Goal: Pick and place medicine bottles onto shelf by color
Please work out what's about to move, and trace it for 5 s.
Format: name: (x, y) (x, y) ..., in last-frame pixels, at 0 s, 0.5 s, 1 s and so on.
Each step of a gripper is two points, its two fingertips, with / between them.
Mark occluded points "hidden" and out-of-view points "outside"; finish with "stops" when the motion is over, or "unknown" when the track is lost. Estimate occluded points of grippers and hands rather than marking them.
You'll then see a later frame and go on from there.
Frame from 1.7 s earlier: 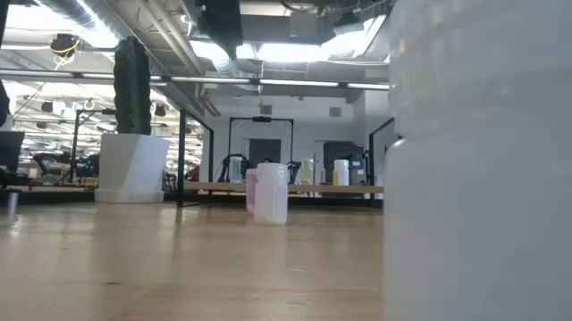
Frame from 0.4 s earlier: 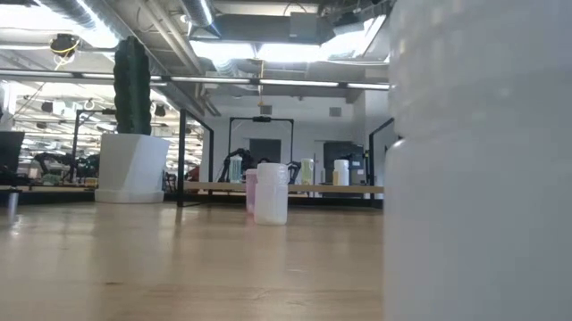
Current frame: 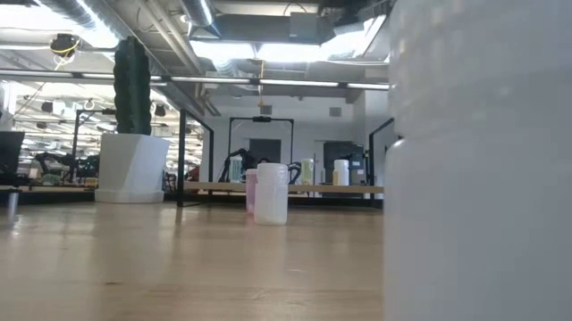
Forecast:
pink medicine bottle: (257, 191) (257, 191) (258, 191) (260, 192) (261, 193) (261, 193) (261, 192) (261, 191) (255, 134) (260, 103) (271, 129)
robot's right gripper: outside/(322, 5) (278, 61)/(269, 72) (251, 120)/(243, 125) (250, 147)/(241, 148) (257, 184)/(247, 181) (252, 185)/(242, 181) (250, 184)/(244, 182) (248, 183)/(245, 182) (242, 128)/(243, 131) (252, 90)/(255, 93) (262, 131)/(267, 133)

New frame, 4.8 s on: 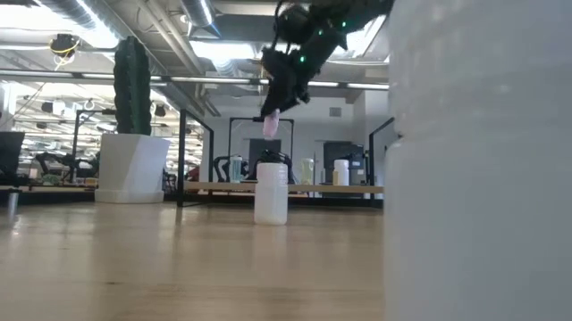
pink medicine bottle: (272, 123) (271, 139) (270, 155) (273, 159) (275, 159) hidden hidden hidden hidden (272, 170) (272, 170)
robot's left gripper: outside outside outside outside stops
robot's right gripper: (262, 116)/(266, 118) (257, 142)/(262, 143) (262, 150)/(266, 150) (264, 153)/(269, 152) (267, 154)/(272, 154) (266, 162)/(271, 162) (263, 166)/(268, 165) (262, 168)/(269, 167) (263, 168)/(274, 166) (264, 167)/(275, 166) (261, 142)/(272, 143)

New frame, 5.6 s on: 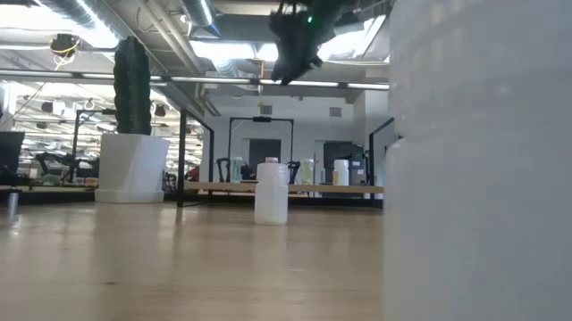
robot's right gripper: (272, 81)/(281, 85) outside/(308, 9) outside outside outside/(254, 19) (265, 83)/(246, 96) (272, 111)/(254, 120) (268, 110)/(251, 119) (263, 109)/(246, 118) (257, 103)/(247, 118) (262, 103)/(246, 128)

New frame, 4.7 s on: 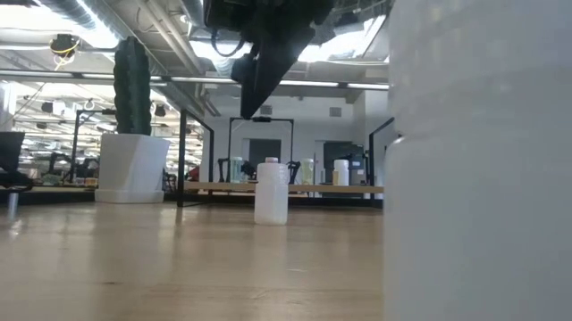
white medicine bottle: (271, 193) (271, 193) (271, 193) (271, 193) (271, 193) (276, 180) (294, 120) (317, 97) (331, 116) (344, 141) (343, 142)
robot's right gripper: (258, 97)/(245, 118) (259, 107)/(249, 132) (269, 156)/(258, 165) (269, 189)/(258, 192) (269, 205)/(260, 204) (266, 202)/(264, 202) (288, 122)/(287, 126) (312, 101)/(313, 106) (319, 114)/(321, 118) (338, 145)/(339, 146) (338, 146)/(339, 148)

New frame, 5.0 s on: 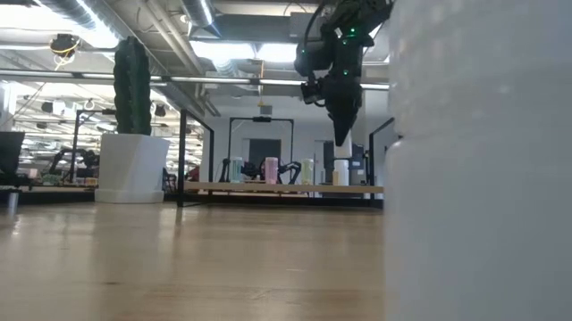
white medicine bottle: (343, 142) (339, 141) (341, 143) (349, 145) (346, 155) (345, 155) (343, 157) (342, 160) (346, 169) stops
robot's right gripper: (338, 146)/(339, 148) (334, 146)/(334, 147) (335, 147)/(337, 148) (344, 150)/(345, 150) (342, 159)/(342, 159) (338, 159)/(339, 159) (338, 159)/(341, 159) (336, 163)/(340, 163) (340, 174)/(344, 174) stops

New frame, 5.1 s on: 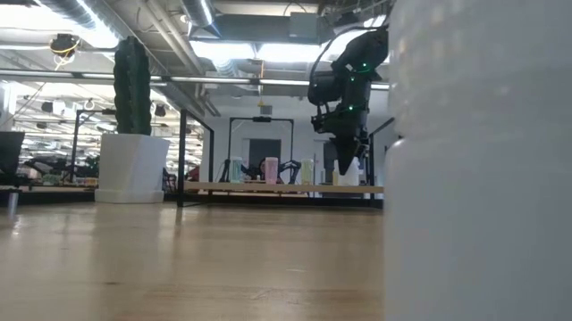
robot's right gripper: (342, 174)/(347, 175) (340, 173)/(348, 173) (334, 150)/(343, 152) (337, 102)/(345, 107) (359, 27)/(361, 40) outside outside outside outside outside outside

